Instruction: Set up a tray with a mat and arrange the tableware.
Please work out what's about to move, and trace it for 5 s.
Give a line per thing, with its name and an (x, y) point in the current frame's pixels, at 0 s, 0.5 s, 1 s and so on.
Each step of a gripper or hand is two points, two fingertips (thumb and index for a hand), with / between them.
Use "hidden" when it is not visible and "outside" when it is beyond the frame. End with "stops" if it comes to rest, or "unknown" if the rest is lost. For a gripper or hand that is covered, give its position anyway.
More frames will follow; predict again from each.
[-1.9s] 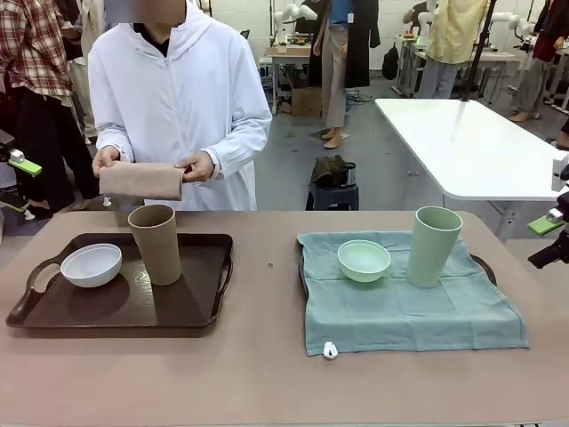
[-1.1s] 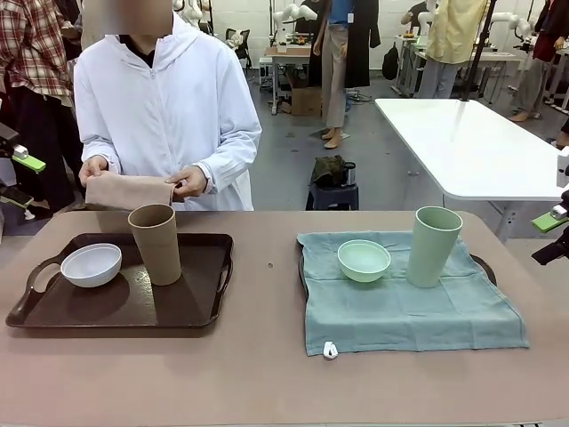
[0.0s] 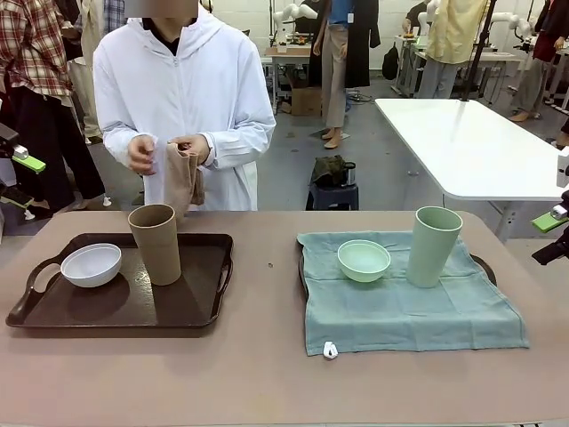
beige cloth mat: (182, 181) (180, 180) (175, 173) (180, 177) (187, 179) (180, 168) (166, 154) (163, 149) (171, 149) (182, 151) (182, 155)
hand on the left: (150, 159)/(154, 166) (159, 142)/(164, 158) (165, 138)/(166, 146) (164, 139)/(166, 147) (145, 136)/(143, 144) (113, 126)/(111, 137) (100, 99)/(104, 112) (133, 73)/(130, 82) (141, 84)/(136, 91) (141, 104)/(135, 110) (145, 112)/(139, 118)
hand on the right: (170, 141)/(179, 151) (166, 144)/(176, 151) (176, 133)/(180, 150) (176, 135)/(176, 146) (203, 135)/(201, 144) (247, 130)/(243, 138) (252, 137)/(249, 145) (225, 155)/(224, 162) (213, 137)/(212, 144) (205, 109)/(206, 116) (193, 95)/(193, 103)
robot's left gripper: (41, 171)/(30, 202) (41, 171)/(30, 202) (46, 170)/(31, 198) (40, 167)/(9, 185) (42, 156)/(3, 169) (46, 157)/(7, 169) (53, 163)/(15, 174) (57, 196)/(22, 200) (62, 212)/(29, 215) (64, 215)/(31, 216) (70, 244)/(36, 241)
robot's right gripper: (538, 260)/(536, 229) (538, 260)/(536, 229) (524, 237)/(519, 214) (407, 168)/(392, 173) (323, 186)/(311, 201) (315, 184)/(304, 198) (296, 176)/(289, 198) (229, 204)/(229, 232) (218, 217)/(217, 242) (215, 221)/(215, 245) (195, 237)/(198, 261)

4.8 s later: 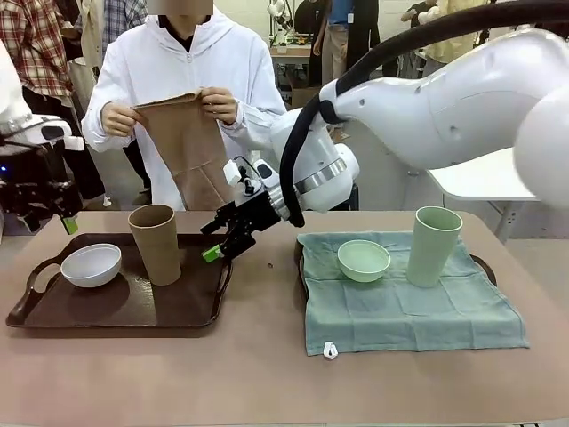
white bowl: (92, 265) (92, 265) (92, 265) (92, 265) (92, 265) (92, 265) (96, 263) (91, 241) (66, 192) (45, 151) (43, 148)
tall brown cup: (156, 244) (156, 244) (156, 244) (156, 244) (156, 244) (156, 244) (156, 244) (154, 222) (151, 166) (149, 120) (150, 116)
beige cloth mat: (188, 151) (172, 160) (163, 161) (163, 159) (163, 160) (167, 161) (172, 161) (171, 162) (171, 161) (170, 162) (158, 185)
hand on the left: (140, 116)/(135, 122) (152, 106)/(145, 112) (159, 101)/(152, 108) (162, 103)/(156, 110) (163, 106)/(158, 111) (164, 109)/(160, 115) (164, 111)/(161, 118) (150, 110)/(147, 118) (119, 104)/(117, 114) (92, 102)/(90, 113) (72, 141)/(66, 151)
hand on the right: (201, 92)/(202, 100) (180, 100)/(181, 107) (164, 106)/(164, 113) (162, 108)/(161, 115) (163, 111)/(162, 118) (168, 112)/(167, 120) (172, 114)/(171, 122) (188, 116)/(187, 124) (224, 117)/(222, 124) (251, 119)/(248, 126) (239, 156)/(234, 164)
robot's left gripper: (70, 233)/(37, 230) (69, 252)/(35, 250) (76, 257)/(43, 257) (86, 261)/(53, 262) (90, 264)/(58, 265) (86, 269)/(66, 270) (83, 269)/(73, 269) (75, 258)/(73, 258) (46, 207)/(44, 207) (20, 154)/(18, 155) (21, 156)/(19, 156)
robot's right gripper: (203, 234)/(205, 257) (187, 233)/(188, 257) (174, 240)/(173, 264) (169, 241)/(167, 265) (158, 243)/(157, 267) (153, 247)/(152, 262) (152, 248)/(151, 264) (155, 232)/(154, 252) (155, 175)/(152, 196) (151, 126)/(145, 148) (152, 124)/(147, 147)

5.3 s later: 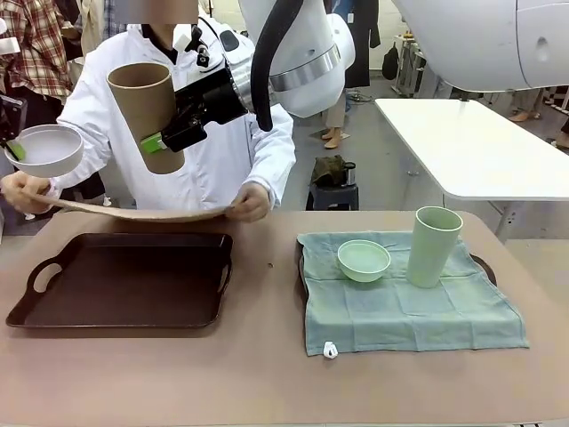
white bowl: (44, 150) (44, 150) (44, 150) (45, 151) (45, 151) (45, 152) (54, 182) (70, 225) (78, 233) (83, 240) (95, 252)
tall brown cup: (148, 117) (148, 117) (148, 117) (148, 117) (148, 117) (148, 117) (154, 142) (157, 181) (159, 198) (164, 214) (164, 231)
beige cloth mat: (142, 213) (122, 254) (124, 284) (125, 295) stops
hand on the left: (46, 185)/(43, 197) (8, 240)/(0, 254) (26, 248)/(15, 263) (61, 243)/(50, 256) (106, 228)/(98, 237) (151, 212)/(145, 219) (180, 209)/(175, 214) outside outside outside outside
hand on the right: (232, 204)/(226, 213) (219, 252)/(216, 263) (227, 255)/(239, 277) (240, 246)/(256, 268) (257, 230)/(269, 245) (273, 213)/(283, 222) (290, 209)/(295, 215) outside outside outside outside
robot's left gripper: (21, 156)/(19, 157) (21, 156)/(19, 157) (21, 156)/(19, 157) (21, 156)/(19, 157) (21, 156)/(19, 157) (21, 156)/(19, 157) (31, 188)/(29, 188) (51, 234)/(49, 234) (54, 237)/(52, 237) (60, 244)/(59, 244) (75, 260)/(73, 260)
robot's right gripper: (151, 124)/(146, 147) (151, 124)/(146, 147) (151, 124)/(146, 147) (151, 124)/(146, 147) (151, 124)/(146, 147) (151, 124)/(146, 147) (156, 148)/(152, 169) (157, 189)/(153, 210) (156, 196)/(152, 216) (163, 214)/(159, 233) (162, 236)/(159, 256)

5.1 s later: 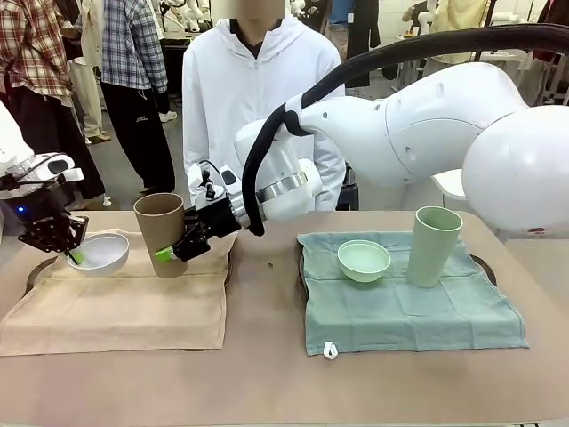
white bowl: (98, 254) (104, 259) (106, 262) stops
tall brown cup: (164, 234) (164, 243) (165, 248) (167, 250) (171, 253) (176, 254) stops
robot's left gripper: (77, 261)/(75, 261) (83, 266)/(81, 266) (100, 260)/(65, 267) (94, 262)/(66, 267) (78, 241)/(42, 247) (62, 209)/(23, 212) (79, 186)/(39, 187) (93, 170)/(51, 170) stops
robot's right gripper: (161, 236)/(158, 256) (162, 243)/(159, 263) (164, 245)/(161, 268) (166, 242)/(162, 264) (189, 245)/(182, 262) (224, 228)/(208, 242) (260, 204)/(228, 213) (309, 179)/(265, 191) (303, 180)/(260, 192) stops

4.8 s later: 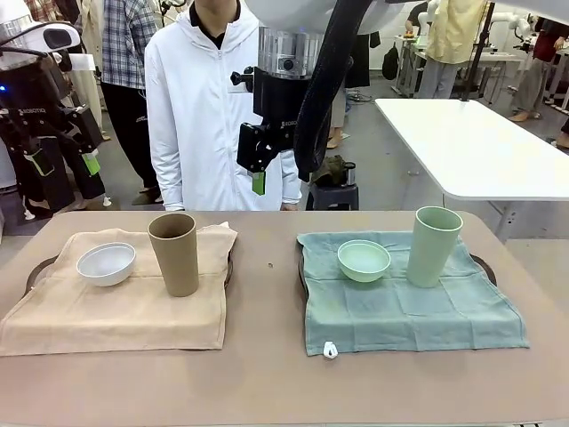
robot's left gripper: (92, 172)/(51, 172) (92, 172)/(51, 172) (102, 197)/(62, 199) (107, 177)/(73, 190) (91, 171)/(62, 194) (65, 172)/(41, 201) (25, 162)/(9, 198) (25, 161)/(14, 198) stops
robot's right gripper: (303, 180)/(260, 192) (303, 180)/(260, 192) (361, 185)/(318, 190) (449, 196)/(409, 182) (523, 204)/(489, 180) (564, 200)/(543, 168) outside outside stops

